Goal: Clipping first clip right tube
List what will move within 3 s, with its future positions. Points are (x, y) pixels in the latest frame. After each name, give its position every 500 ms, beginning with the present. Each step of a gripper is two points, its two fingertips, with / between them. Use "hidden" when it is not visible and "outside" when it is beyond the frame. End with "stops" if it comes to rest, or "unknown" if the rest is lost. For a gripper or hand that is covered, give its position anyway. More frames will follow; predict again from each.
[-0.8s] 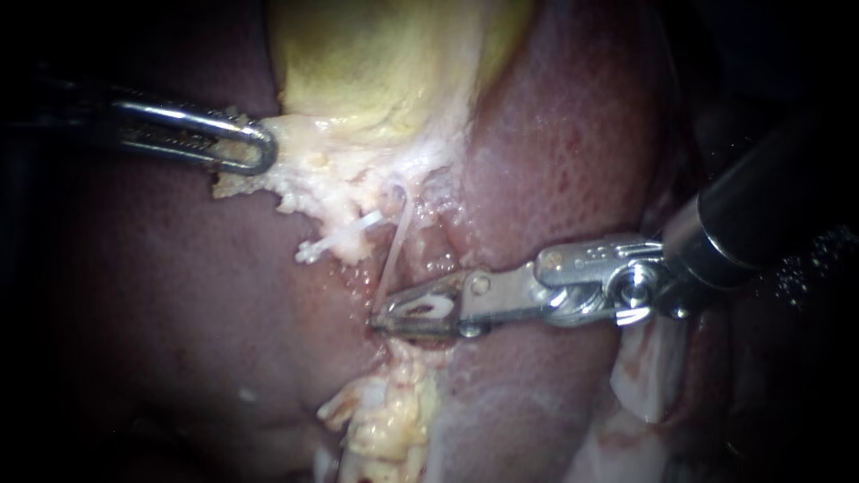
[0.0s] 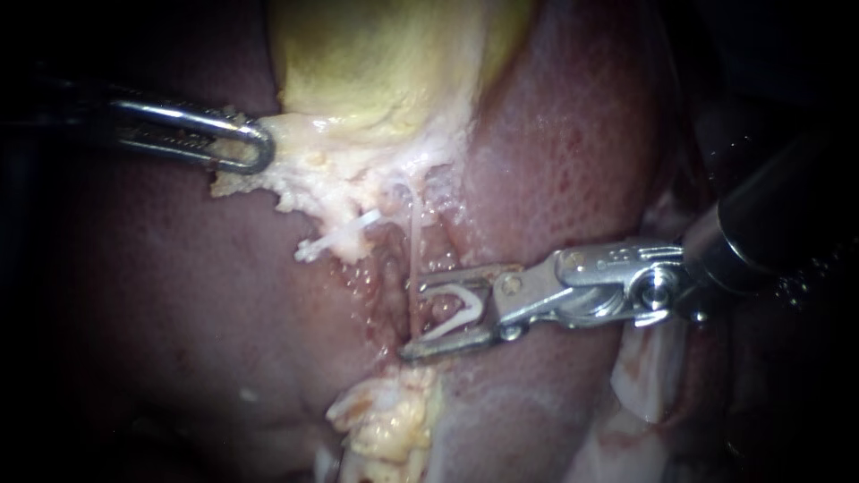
white surgical clip: (451, 311) (447, 319) (420, 325) (421, 340) (421, 353) (409, 350) (406, 342)
right gripper: (417, 284)/(401, 356) (407, 294)/(403, 362) (378, 302)/(374, 368) (373, 318)/(372, 384) (367, 333)/(369, 398) (357, 344)/(357, 372) (352, 339)/(353, 356)

